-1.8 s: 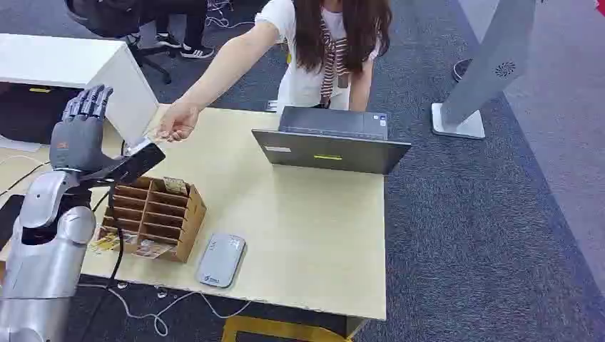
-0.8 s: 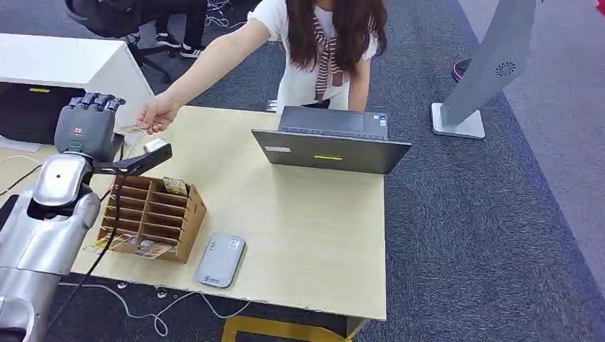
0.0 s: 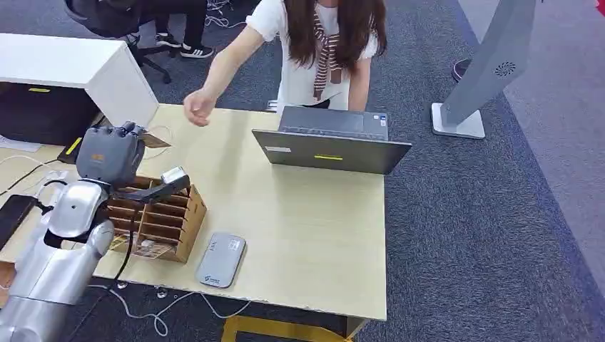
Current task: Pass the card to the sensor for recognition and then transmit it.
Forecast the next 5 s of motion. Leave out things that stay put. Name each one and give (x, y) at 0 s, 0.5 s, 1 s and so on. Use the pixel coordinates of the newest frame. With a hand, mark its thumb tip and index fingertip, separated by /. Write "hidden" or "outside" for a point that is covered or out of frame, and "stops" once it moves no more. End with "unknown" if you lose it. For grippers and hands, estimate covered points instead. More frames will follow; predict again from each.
pale yellow printed card: (151, 141) (203, 156) (239, 220) (232, 229) (225, 237) (216, 242) (215, 238) (192, 188) (163, 127) (160, 113) (164, 111)
left robot hand: (139, 145)/(143, 131) (192, 159)/(196, 148) (229, 221)/(233, 211) (222, 230)/(227, 219) (216, 238)/(220, 227) (206, 243)/(211, 232) (207, 239)/(211, 227) (182, 190)/(186, 178) (152, 130)/(154, 119) (148, 118)/(150, 107) (151, 117)/(152, 107)
human hand on the left: (188, 111)/(194, 123) (330, 104)/(331, 116) (332, 103)/(331, 120) (331, 102)/(330, 120) (331, 102)/(330, 120) (332, 101)/(329, 119) (332, 101)/(330, 119) (268, 96)/(267, 118) (188, 90)/(189, 116) (166, 98)/(166, 116) (159, 109)/(158, 116)

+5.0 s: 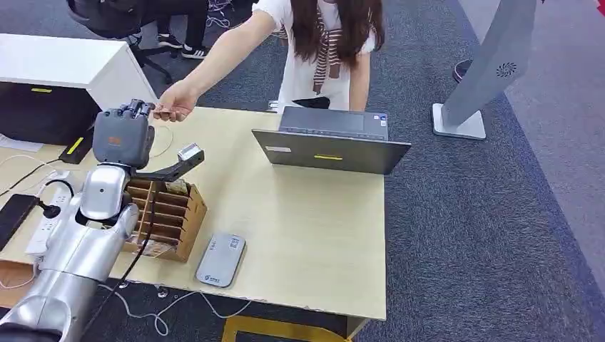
pale yellow printed card: (164, 111) hidden hidden hidden hidden hidden hidden (264, 110) (268, 121) stops
left robot hand: (151, 117)/(152, 107) (184, 183)/(176, 130) (173, 291)/(175, 236) (150, 295)/(149, 238) (139, 287)/(136, 230) (144, 274)/(143, 219) (149, 271)/(148, 217) (150, 273)/(148, 219) (150, 273)/(149, 220) stops
human hand on the left: (159, 109)/(158, 116) (331, 91)/(325, 97) (327, 108)/(324, 114) outside outside outside outside (266, 102)/(257, 109) outside outside outside

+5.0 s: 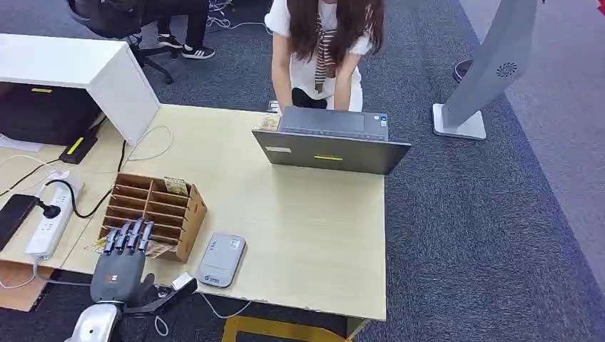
pinkish printed card: (152, 248) (152, 250) (155, 255) (157, 232) (135, 166) (115, 125) (119, 132) (135, 136) (202, 128) (268, 121) (266, 123)
left robot hand: (152, 275)/(152, 223) (147, 256)/(148, 244) (147, 257)/(149, 246) (143, 236)/(145, 227) (123, 171)/(127, 161) (106, 128)/(107, 116) (110, 135)/(112, 124) (124, 138)/(127, 127) (142, 159)/(136, 127) (161, 180)/(145, 127) outside
human hand on the left: outside outside outside (329, 108)/(324, 115) (290, 60)/(298, 75) (159, 91)/(161, 118) (127, 102)/(124, 129) (135, 132)/(130, 138) (199, 126)/(196, 133) (264, 120)/(262, 128) (234, 117)/(232, 126)

